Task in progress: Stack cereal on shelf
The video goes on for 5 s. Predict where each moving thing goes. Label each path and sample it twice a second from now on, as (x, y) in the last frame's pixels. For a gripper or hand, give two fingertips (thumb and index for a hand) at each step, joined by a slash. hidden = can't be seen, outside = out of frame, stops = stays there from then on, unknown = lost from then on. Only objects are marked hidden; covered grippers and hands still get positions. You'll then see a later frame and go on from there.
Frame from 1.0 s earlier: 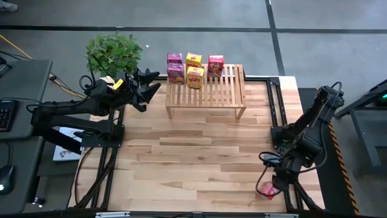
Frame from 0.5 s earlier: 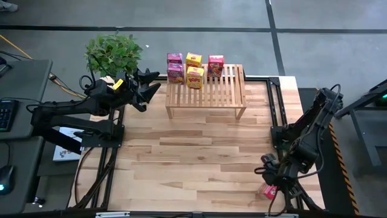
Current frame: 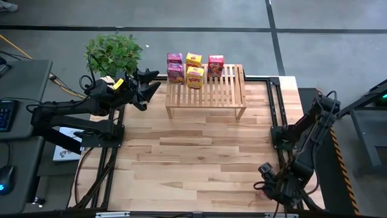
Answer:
red cereal box: (268, 191) (269, 192) (263, 189) (238, 171) (219, 104) (214, 79) (214, 75) stops
robot's left gripper: (159, 72)/(160, 82) (159, 72)/(160, 82) (159, 73)/(161, 82) (160, 73)/(161, 83) (160, 77)/(159, 87) (156, 78)/(154, 89) (156, 77)/(155, 88) (156, 75)/(155, 86) (156, 75)/(155, 86) (161, 76)/(162, 87) (161, 86)/(161, 87)
robot's right gripper: (276, 197)/(267, 186) (276, 197)/(266, 186) (272, 199)/(263, 189) (247, 187)/(243, 180) (217, 98)/(220, 91) (215, 79)/(217, 73) (212, 77)/(213, 71) (210, 76)/(210, 69) (211, 76)/(213, 65) (225, 79)/(227, 69) (235, 81)/(235, 78)

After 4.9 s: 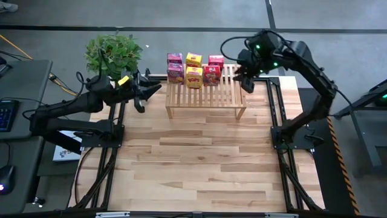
human hand: outside outside outside outside outside outside outside outside outside (0, 201)/(2, 187) (0, 185)/(1, 169)
robot's left gripper: (161, 81)/(162, 85) (157, 100)/(157, 100) (153, 111)/(153, 111) (152, 110)/(152, 110) (152, 110)/(152, 110) (153, 110)/(153, 110) (153, 111)/(153, 111) (148, 109)/(148, 109) (150, 113)/(150, 114) stops
robot's right gripper: (233, 79)/(234, 73) (239, 92)/(239, 92) (246, 96)/(246, 96) (244, 116)/(244, 116) (255, 120)/(255, 120) (246, 122)/(246, 122) (242, 123)/(242, 123) stops

